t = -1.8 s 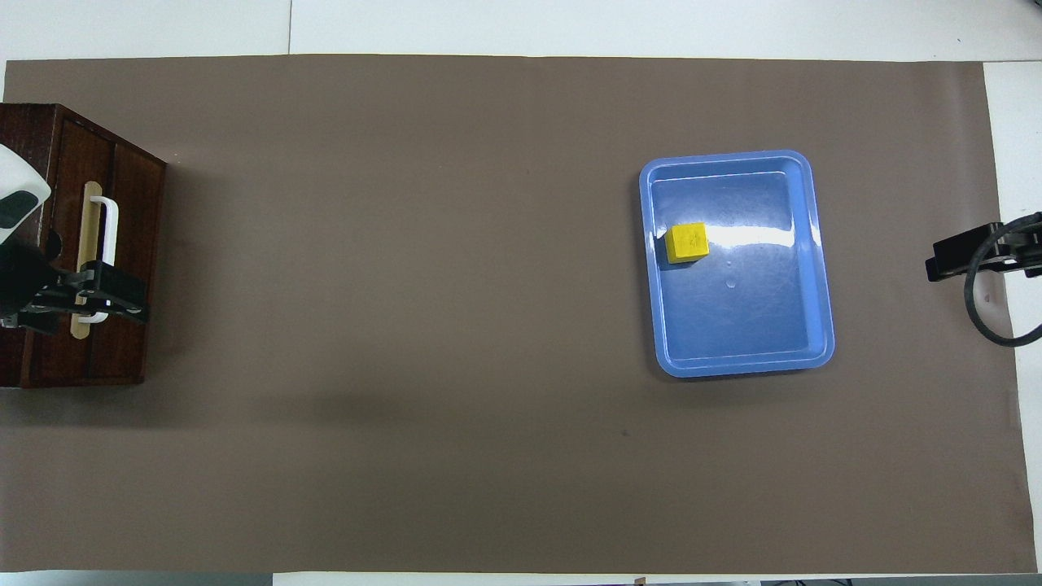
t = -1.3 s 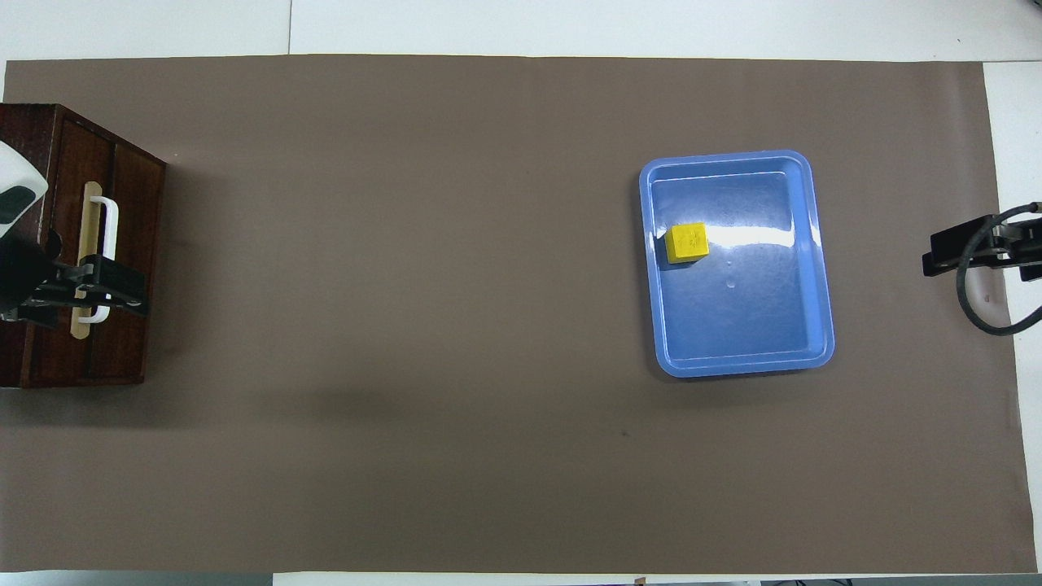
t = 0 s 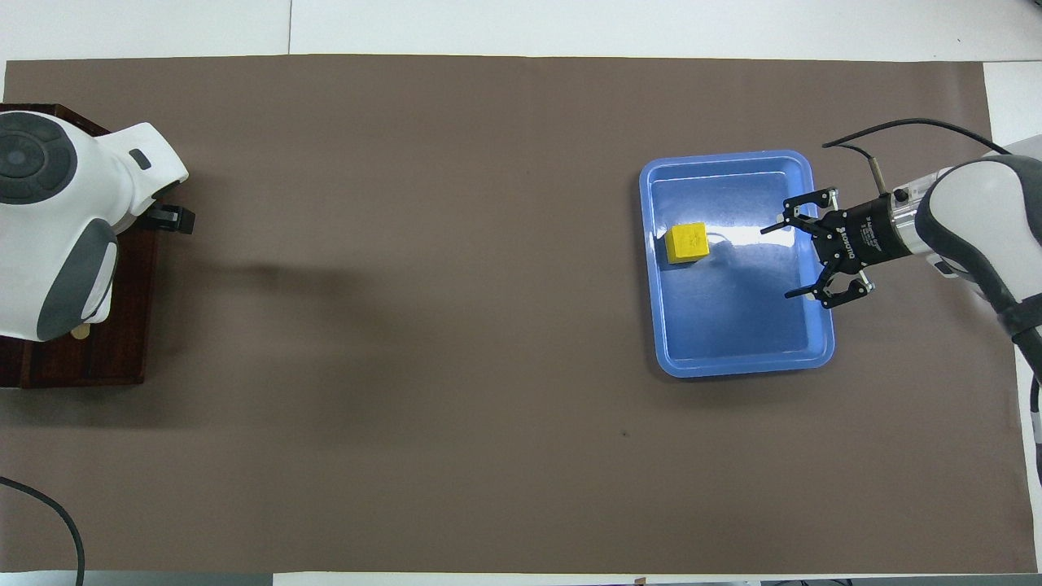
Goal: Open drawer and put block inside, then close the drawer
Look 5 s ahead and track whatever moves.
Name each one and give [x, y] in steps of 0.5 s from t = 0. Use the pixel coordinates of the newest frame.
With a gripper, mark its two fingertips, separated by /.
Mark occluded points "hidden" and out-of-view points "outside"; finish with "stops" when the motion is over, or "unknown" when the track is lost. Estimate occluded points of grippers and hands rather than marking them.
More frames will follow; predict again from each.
yellow block: [687, 243] [687, 243] [687, 243] [687, 243] [687, 243] [687, 243] [687, 243] [687, 243] [685, 244] [655, 225] [559, 233]
wooden drawer with white handle: [16, 254] [16, 254] [36, 254] [97, 254] [125, 254] stops
robot's left gripper: [170, 219]/[90, 205] [167, 235]/[92, 226] [191, 236]/[118, 228] [277, 239]/[208, 233] [295, 243]/[226, 240] [298, 229]/[225, 232] [330, 219]/[266, 248] [334, 211]/[288, 263] [345, 202]/[315, 264] [372, 210]/[344, 273] [384, 209]/[374, 277]
robot's right gripper: [786, 291]/[763, 233] [746, 282]/[732, 225] [721, 274]/[709, 218] [702, 273]/[691, 216] [704, 269]/[694, 213] [704, 268]/[695, 212] [702, 268]/[693, 217] [700, 267]/[692, 218] [694, 261]/[688, 229] [682, 239]/[675, 204] [563, 247]/[558, 208]

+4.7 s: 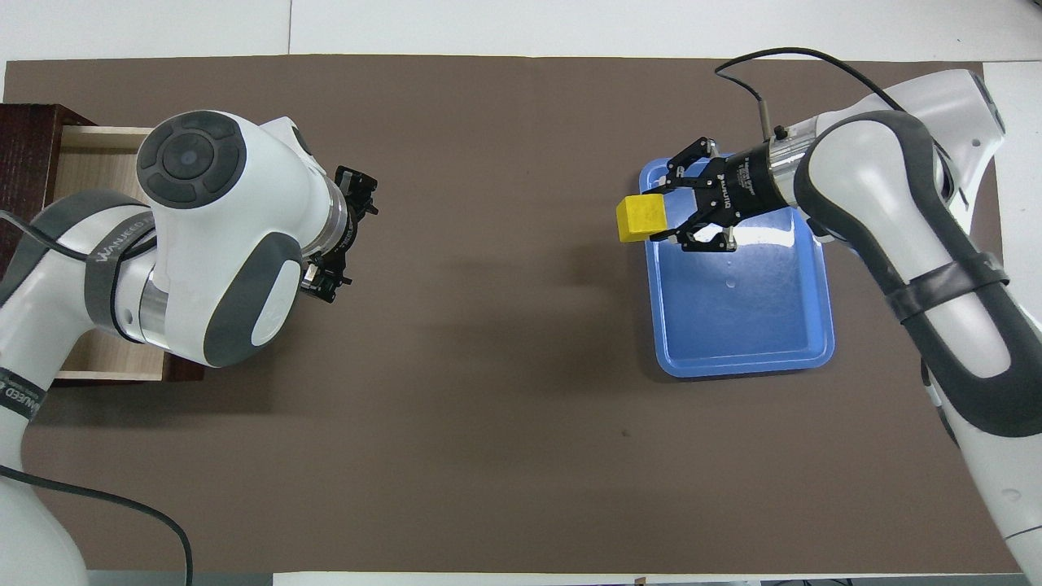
yellow block: [641, 216] [516, 241] [486, 250] [482, 253] [483, 254] [478, 254] [465, 248] [418, 232] [233, 214] [135, 226] [133, 248]
robot's left gripper: [369, 209]/[344, 273] [415, 208]/[410, 279] [458, 217]/[457, 287] [457, 221]/[461, 289] [474, 236]/[478, 283] [473, 238]/[477, 277] [453, 229]/[456, 270] [404, 209]/[409, 249] [235, 191]/[231, 236] [112, 195]/[101, 238] [131, 224]/[118, 265]
robot's right gripper: [653, 235]/[647, 198] [518, 259]/[514, 220] [497, 269]/[492, 230] [494, 273]/[489, 234] [494, 278]/[489, 239] [493, 277]/[487, 238] [475, 270]/[470, 229] [506, 278]/[499, 210] [529, 269]/[522, 200] [690, 253]/[660, 187] [864, 233]/[792, 213]

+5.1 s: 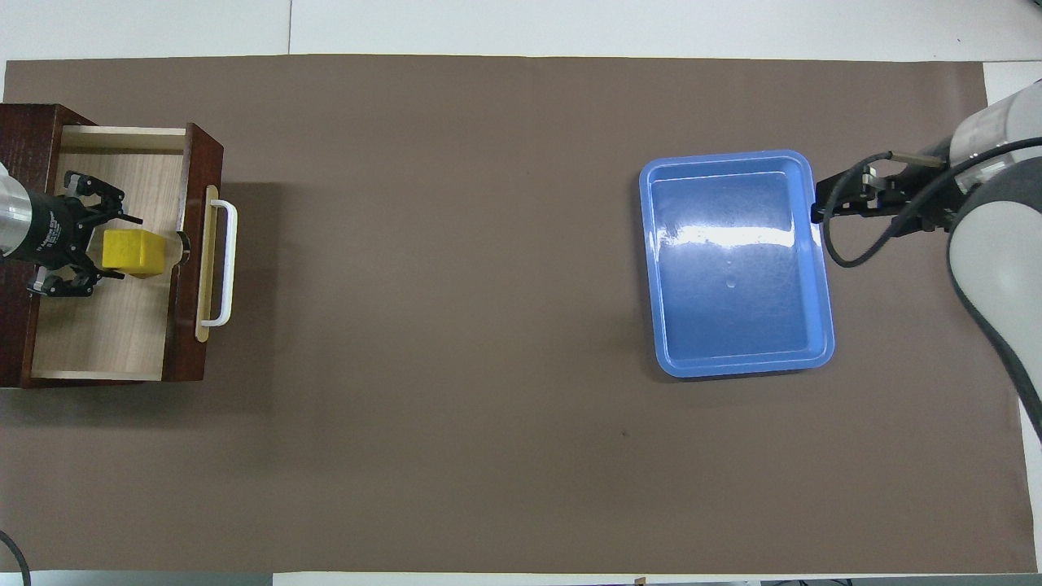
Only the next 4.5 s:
yellow block: [135, 251] [135, 251] [134, 251] [72, 251] hidden hidden hidden hidden hidden hidden
wooden drawer with white handle: [127, 254] [127, 254] [125, 254] [63, 254] [16, 254] stops
robot's left gripper: [131, 220]/[116, 267] [218, 172]/[202, 241] [213, 190]/[203, 256] [137, 179]/[130, 245] [92, 180]/[78, 246] [133, 187]/[91, 245] [166, 235]/[81, 263] [173, 266]/[85, 277] [172, 280]/[83, 289] [166, 280]/[77, 289]
robot's right gripper: [886, 227]/[812, 213] [985, 265]/[896, 269] [987, 284]/[900, 286] [993, 268]/[904, 274] stops

